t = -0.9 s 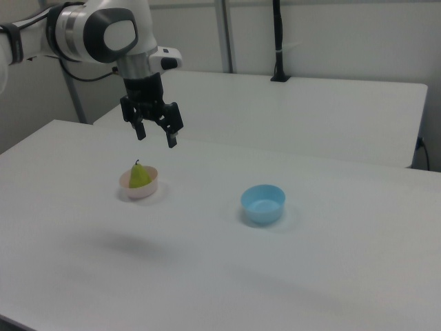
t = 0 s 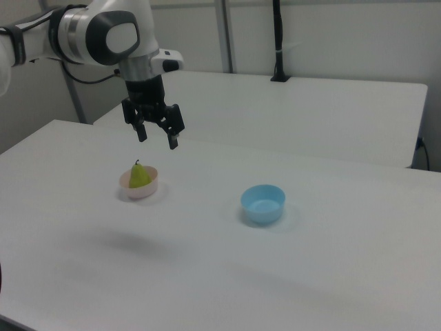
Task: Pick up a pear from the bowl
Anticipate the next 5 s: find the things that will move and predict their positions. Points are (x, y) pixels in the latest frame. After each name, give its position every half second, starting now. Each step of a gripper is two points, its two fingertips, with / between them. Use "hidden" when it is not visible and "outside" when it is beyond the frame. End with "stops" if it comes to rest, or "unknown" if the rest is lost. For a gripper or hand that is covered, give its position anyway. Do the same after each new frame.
green pear: (139, 177) (139, 177) (139, 177) (139, 177) (138, 174) (141, 158) (158, 139) (184, 159) (196, 173) (198, 180) (200, 188)
gripper: (174, 147)/(145, 141) (148, 142)/(121, 138) (142, 162)/(117, 158) (145, 181)/(124, 178) (149, 181)/(131, 180) (144, 157)/(126, 155) (164, 141)/(146, 137) (205, 154)/(187, 150) (207, 188)/(189, 184) (213, 177)/(189, 171) (183, 144)/(155, 138)

